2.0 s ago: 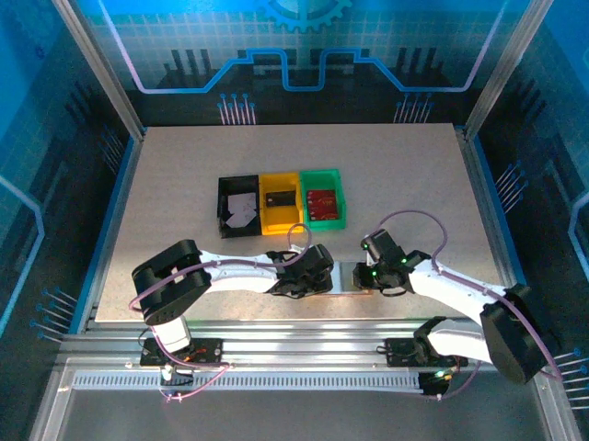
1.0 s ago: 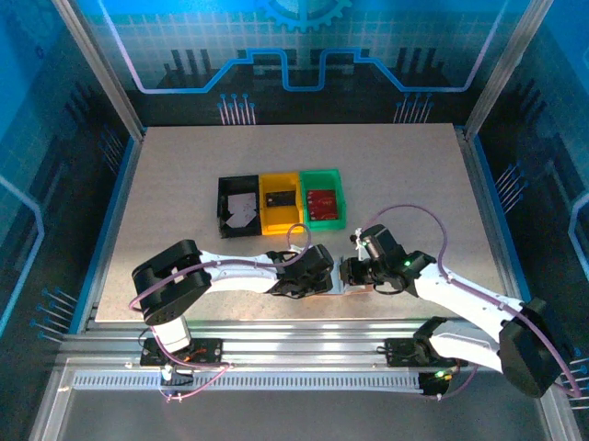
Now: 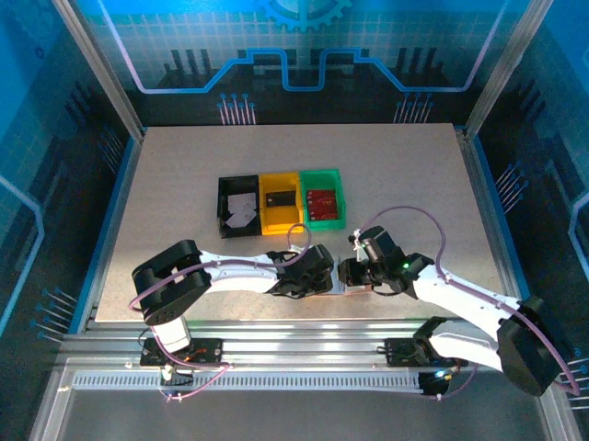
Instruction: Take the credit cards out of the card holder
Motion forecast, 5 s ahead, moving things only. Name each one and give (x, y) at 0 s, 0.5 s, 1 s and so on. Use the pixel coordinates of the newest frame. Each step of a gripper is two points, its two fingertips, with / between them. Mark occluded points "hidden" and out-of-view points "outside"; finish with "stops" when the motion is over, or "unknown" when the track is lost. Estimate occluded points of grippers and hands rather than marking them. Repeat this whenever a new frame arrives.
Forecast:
brown card holder with clear sleeves: (342, 277) (343, 277) (343, 277) (343, 277) (343, 277) (343, 277) (343, 277) (343, 277) (343, 277) (343, 277) (330, 283)
robot's left gripper: (313, 289)/(326, 286) (313, 289)/(326, 286) (313, 289)/(326, 286) (313, 289)/(326, 286) (313, 289)/(326, 286) (313, 289)/(326, 286) (313, 289)/(326, 286) (313, 289)/(326, 286) (313, 289)/(326, 286) (313, 289)/(326, 286) (294, 294)/(308, 292)
robot's right gripper: (340, 273)/(343, 272) (343, 278)/(348, 278) (344, 278)/(351, 278) (345, 278)/(351, 277) (345, 276)/(351, 275) (346, 274)/(350, 274) (347, 274)/(350, 273) (348, 273)/(348, 273) (348, 275)/(348, 275) (357, 276)/(357, 276) (359, 278)/(365, 278)

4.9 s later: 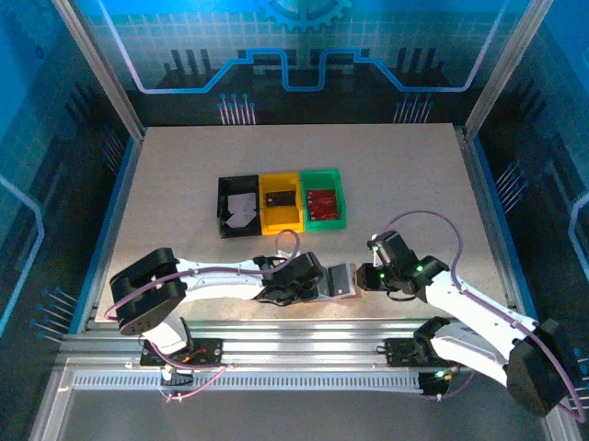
robot's left gripper: (298, 294)/(311, 292) (285, 292)/(298, 289) (293, 293)/(307, 291) stops
robot's right gripper: (360, 278)/(365, 278) (343, 275)/(351, 275) (329, 279)/(337, 279) (325, 279)/(332, 279) (323, 277)/(327, 277) (327, 278)/(327, 278) (332, 278)/(332, 278) (332, 279)/(337, 279) (326, 279)/(333, 279) stops

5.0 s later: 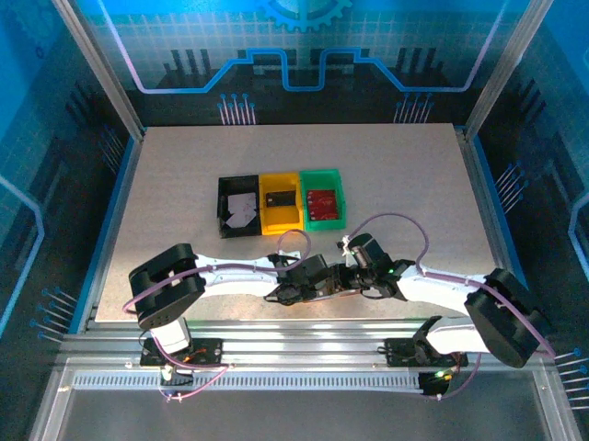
robot's right gripper: (327, 277)/(333, 277) (321, 276)/(327, 276) (320, 275)/(323, 275) (321, 277)/(324, 276) (323, 280)/(324, 279) (324, 279)/(324, 279) (330, 282)/(330, 282) (336, 284)/(336, 284) (341, 281)/(341, 281) (338, 285)/(344, 286) (335, 279)/(341, 279)

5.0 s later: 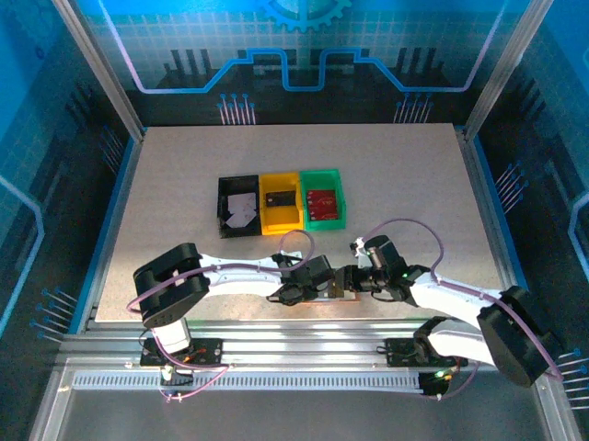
black credit card: (336, 282) (336, 282) (336, 282) (336, 282) (336, 282) (337, 282) (338, 281) (339, 280) (341, 279) (345, 273) (343, 262)
robot's left gripper: (292, 297)/(306, 295) (293, 297)/(306, 295) (293, 298)/(306, 295) (293, 297)/(306, 295) (293, 297)/(306, 295) (293, 297)/(306, 296) (293, 298)/(307, 296) (293, 298)/(307, 296) (293, 298)/(307, 296) (294, 295)/(307, 291) (316, 287)/(327, 283)
robot's right gripper: (335, 279)/(341, 279) (328, 281)/(334, 281) (328, 281)/(334, 281) (330, 281)/(337, 281) (329, 283)/(336, 283) (329, 283)/(333, 283) (328, 282)/(330, 282) (334, 282)/(334, 282) (346, 279)/(346, 279) (354, 271)/(354, 271) (353, 256)/(353, 256)

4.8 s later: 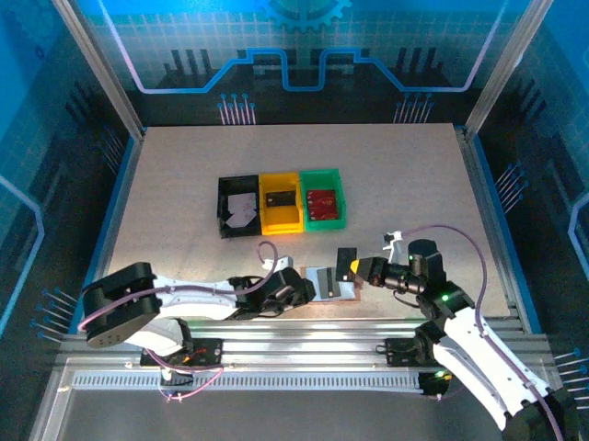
black credit card: (346, 265) (339, 257) (335, 254) (333, 254) (315, 247) (284, 236) (278, 222) (279, 209) (279, 201) stops
robot's left gripper: (299, 294)/(311, 290) (323, 279)/(332, 276) (332, 273)/(339, 269) (334, 267)/(337, 266) (334, 266)/(334, 266) (297, 250)/(297, 250) (261, 233)/(261, 233) (273, 212)/(273, 212) (282, 207)/(282, 207) (284, 205)/(284, 205) (279, 206)/(286, 205)
robot's right gripper: (353, 265)/(353, 265) (349, 253)/(349, 253) (342, 256)/(342, 256) (342, 257)/(342, 257) (341, 261)/(341, 261) (352, 261)/(365, 263) (355, 267)/(383, 261) (363, 274)/(392, 264) (366, 277)/(394, 266) stops

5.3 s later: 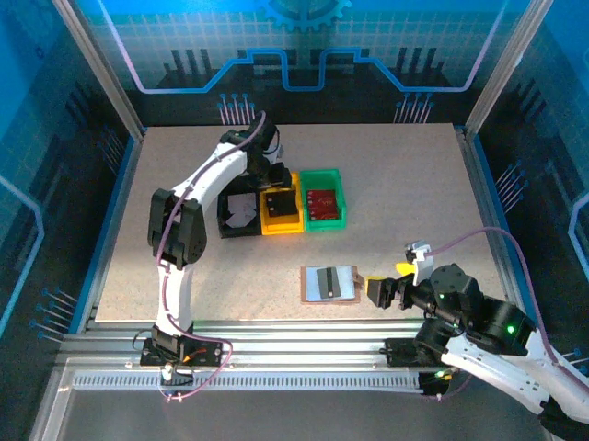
robot's left gripper: (276, 190)/(286, 188) (275, 204)/(290, 202) (289, 277)/(305, 274) (296, 288)/(311, 284) (296, 291)/(311, 286) stops
robot's right gripper: (368, 278)/(395, 266) (359, 280)/(387, 269) (335, 289)/(353, 285) (330, 281)/(335, 282) (335, 283)/(335, 283) (346, 284)/(346, 284) (346, 277)/(346, 277) (333, 281)/(334, 281) (342, 284)/(342, 284) (348, 283)/(348, 283) (339, 282)/(339, 282)

